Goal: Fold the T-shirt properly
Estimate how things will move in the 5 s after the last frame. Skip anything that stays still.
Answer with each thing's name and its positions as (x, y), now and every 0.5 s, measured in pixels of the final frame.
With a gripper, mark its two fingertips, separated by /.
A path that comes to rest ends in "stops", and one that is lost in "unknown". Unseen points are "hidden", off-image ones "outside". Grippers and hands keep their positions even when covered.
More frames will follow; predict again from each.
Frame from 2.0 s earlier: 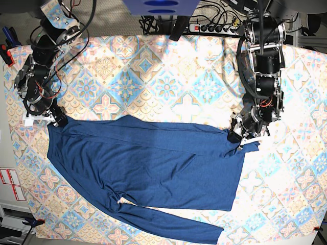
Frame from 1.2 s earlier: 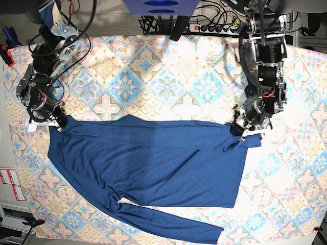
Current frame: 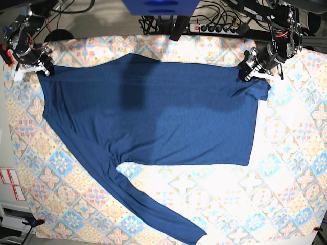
robot's left gripper: (242, 80)/(241, 81) (241, 71)/(241, 72) (246, 64)/(242, 69) (252, 61)/(248, 66) (251, 68)/(248, 73) (266, 109)/(263, 115) (264, 148)/(261, 154) (257, 155)/(251, 167) (252, 145)/(244, 157) (247, 140)/(240, 152) (234, 139)/(229, 144)
robot's right gripper: (54, 71)/(54, 70) (53, 66)/(52, 65) (48, 65)/(45, 61) (46, 67)/(42, 62) (43, 73)/(34, 60) (36, 89)/(27, 76) (53, 123)/(38, 116) stops

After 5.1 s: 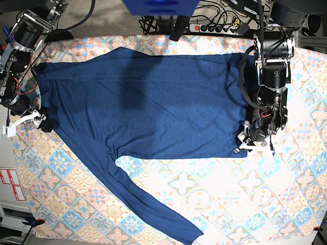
blue long-sleeved T-shirt: (144, 116) (144, 116) (143, 115) (142, 115) (142, 115) (142, 115) (142, 115) (141, 113) (139, 110) (136, 108) (134, 107)
robot's left gripper: (233, 138)/(228, 142) (230, 137)/(230, 138) (228, 134)/(228, 134) (231, 127)/(231, 127) (236, 127)/(236, 127) (236, 127)/(236, 127) (236, 125)/(236, 125) (237, 129)/(236, 130) (236, 120)/(235, 120) (247, 114)/(247, 114) (248, 107)/(248, 107)
robot's right gripper: (53, 124)/(39, 116) (53, 126)/(39, 118) (61, 133)/(42, 131) (75, 130)/(57, 135) (75, 129)/(57, 133) (73, 130)/(64, 132) (74, 127)/(73, 127) (65, 128)/(65, 128) (50, 115)/(50, 115) (45, 110)/(44, 110) (47, 100)/(47, 100)

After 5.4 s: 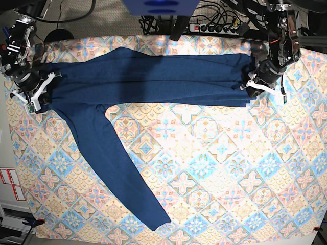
blue long-sleeved T-shirt: (133, 106) (133, 106) (133, 106) (133, 106) (133, 106) (133, 106) (133, 106) (133, 106) (133, 106) (136, 101) (138, 96)
robot's left gripper: (249, 95)/(248, 95) (245, 87)/(240, 89) (246, 87)/(239, 90) (246, 87)/(238, 90) (244, 86)/(236, 89) (244, 86)/(236, 89) (243, 84)/(236, 87) (242, 89)/(235, 92) (238, 90)/(230, 93) (237, 94)/(231, 99) (238, 94)/(231, 98)
robot's right gripper: (48, 96)/(48, 96) (48, 94)/(48, 94) (49, 98)/(38, 102) (75, 132)/(64, 135) (92, 139)/(82, 142) (88, 143)/(78, 144) (84, 137)/(74, 138) (81, 130)/(72, 131) (82, 130)/(82, 130) (86, 112)/(86, 113) (100, 99)/(99, 99)

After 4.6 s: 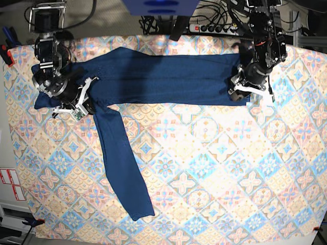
blue long-sleeved T-shirt: (136, 100) (138, 95) (141, 92) stops
robot's left gripper: (238, 94)/(231, 98) (237, 92)/(230, 97) (237, 91)/(230, 95) (237, 90)/(230, 95) (237, 90)/(231, 95) (237, 92)/(230, 96) (236, 91)/(229, 96) (230, 90)/(224, 95) stops
robot's right gripper: (89, 109)/(89, 109) (105, 95)/(104, 95) (135, 62)/(134, 63) (104, 83)/(103, 84) (104, 83)/(93, 94) (104, 128)/(89, 139) (113, 143)/(100, 150) (125, 138)/(112, 143) (129, 138)/(116, 143) (134, 133)/(133, 133) (122, 141)/(122, 141)

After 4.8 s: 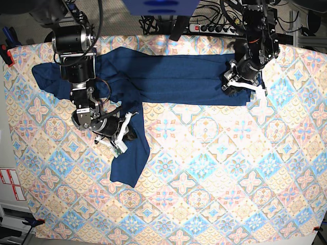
blue long-sleeved T-shirt: (142, 92) (142, 92) (142, 92) (142, 92) (142, 91) (142, 86) (143, 82) stops
robot's right gripper: (132, 131)/(132, 131) (115, 140)/(110, 142) (120, 136)/(110, 139) (130, 136)/(120, 140) (136, 134)/(136, 134) (131, 139)/(130, 139) (166, 94)/(165, 95) (185, 79)/(185, 79) (203, 69)/(202, 70) (197, 91)/(197, 92) (204, 80)/(202, 90)

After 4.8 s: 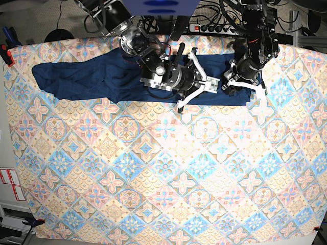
robot's left gripper: (231, 87)/(224, 92) (241, 89)/(234, 94) (265, 83)/(259, 89) (270, 79)/(256, 89) (263, 78)/(247, 87) (249, 81)/(231, 86) (219, 73)/(210, 74) (229, 79)/(224, 80) (260, 89)/(257, 90) (208, 93)/(206, 93) (186, 93)/(184, 93)
robot's right gripper: (201, 84)/(201, 87) (185, 106)/(180, 115) (152, 116)/(144, 123) (150, 111)/(143, 118) (150, 111)/(143, 118) (150, 112)/(142, 120) (150, 112)/(143, 119) (149, 112)/(142, 119) (149, 109)/(142, 116) (134, 114)/(127, 121) (127, 116)/(119, 123)

